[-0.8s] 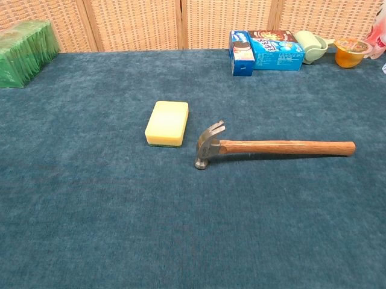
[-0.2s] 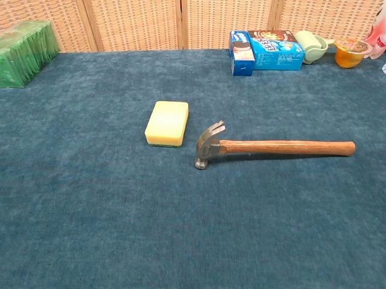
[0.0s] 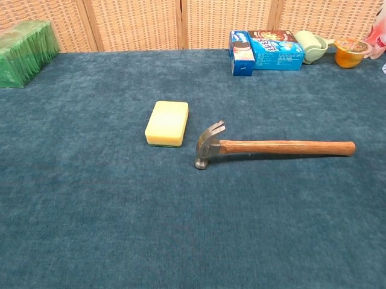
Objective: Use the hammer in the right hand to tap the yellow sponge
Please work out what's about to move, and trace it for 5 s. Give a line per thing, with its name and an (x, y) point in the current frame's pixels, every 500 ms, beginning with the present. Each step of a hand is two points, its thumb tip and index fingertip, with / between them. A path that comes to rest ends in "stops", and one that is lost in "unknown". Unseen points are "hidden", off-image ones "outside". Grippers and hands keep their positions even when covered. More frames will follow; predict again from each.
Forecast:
claw hammer with wooden handle: (271, 147) (271, 147) (271, 147) (271, 147) (264, 150) (259, 133) (263, 91) (246, 86) (230, 106) (227, 100) (236, 97)
five-fingered robot hand: outside (367, 141)/(333, 101) (311, 151)/(288, 123) (277, 165)/(265, 142) (257, 162)/(259, 144) (243, 146)/(252, 126) (238, 101)/(253, 82) (221, 93)/(238, 77) (211, 117)/(223, 99) (206, 110)/(218, 91) (211, 107)/(225, 88)

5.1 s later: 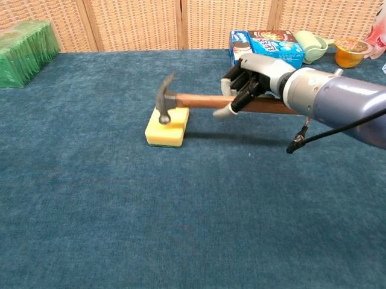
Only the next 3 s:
claw hammer with wooden handle: (238, 103) (237, 107) (282, 98) (301, 113) (311, 128) (311, 133) (311, 134)
five-fingered robot hand: (215, 114)/(227, 96) (215, 119)/(225, 100) (257, 109)/(268, 90) (278, 125)/(289, 106) (291, 133)/(286, 101) (321, 111)/(315, 86) outside

